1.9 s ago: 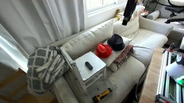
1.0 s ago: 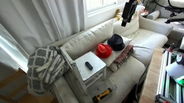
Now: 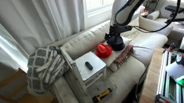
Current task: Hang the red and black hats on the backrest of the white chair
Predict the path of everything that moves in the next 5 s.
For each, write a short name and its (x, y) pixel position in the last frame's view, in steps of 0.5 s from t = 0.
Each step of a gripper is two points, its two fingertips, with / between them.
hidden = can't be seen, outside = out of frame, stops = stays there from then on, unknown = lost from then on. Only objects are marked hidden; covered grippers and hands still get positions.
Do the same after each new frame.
red hat: (104, 51) (104, 51) (104, 51) (104, 51) (104, 51) (103, 48) (98, 43) (91, 38) (83, 34) (74, 34) (67, 38)
gripper: (115, 41)/(107, 43) (114, 41)/(106, 44) (113, 45)/(106, 47) (109, 47)/(103, 48) (108, 49)/(103, 50) (105, 48)/(104, 48) (101, 39)/(101, 39) (92, 35)/(92, 35) (88, 33)/(88, 33) (78, 32)/(78, 32) (71, 37)/(71, 36)

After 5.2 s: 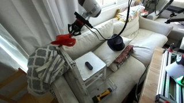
red hat: (64, 40) (64, 44) (64, 48) (64, 51) (64, 55) stops
gripper: (69, 39)/(69, 39) (69, 44)/(68, 44) (71, 47)/(69, 46) (75, 45)/(67, 42) (81, 39)/(72, 36) (93, 30)/(85, 29) (103, 32)/(96, 33) (106, 33)/(99, 34) (113, 34)/(107, 37) (123, 35)/(117, 38) (125, 35)/(119, 38)

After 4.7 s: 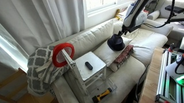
black hat: (116, 43) (116, 43) (116, 43) (116, 43) (116, 43) (117, 40) (116, 37) (108, 38) (104, 39) (94, 43) (79, 52)
gripper: (125, 35)/(119, 38) (123, 36)/(118, 39) (122, 38)/(118, 40) (124, 37)/(119, 40) (121, 39)/(118, 40) (120, 37)/(119, 37) (119, 32)/(119, 32) (113, 30)/(113, 31) (112, 30)/(112, 31) (102, 34)/(103, 34) (90, 43)/(90, 43)

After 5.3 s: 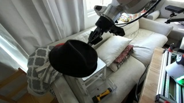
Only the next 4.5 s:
black hat: (73, 59) (72, 61) (73, 64) (72, 65) (73, 67) stops
gripper: (87, 49)/(87, 49) (85, 51)/(86, 51) (84, 56)/(84, 56) (83, 58)/(83, 59) (85, 63)/(85, 64) (88, 61)/(87, 67) (90, 58)/(89, 66) (95, 51)/(98, 59) (99, 36)/(104, 42) (104, 24)/(110, 27)

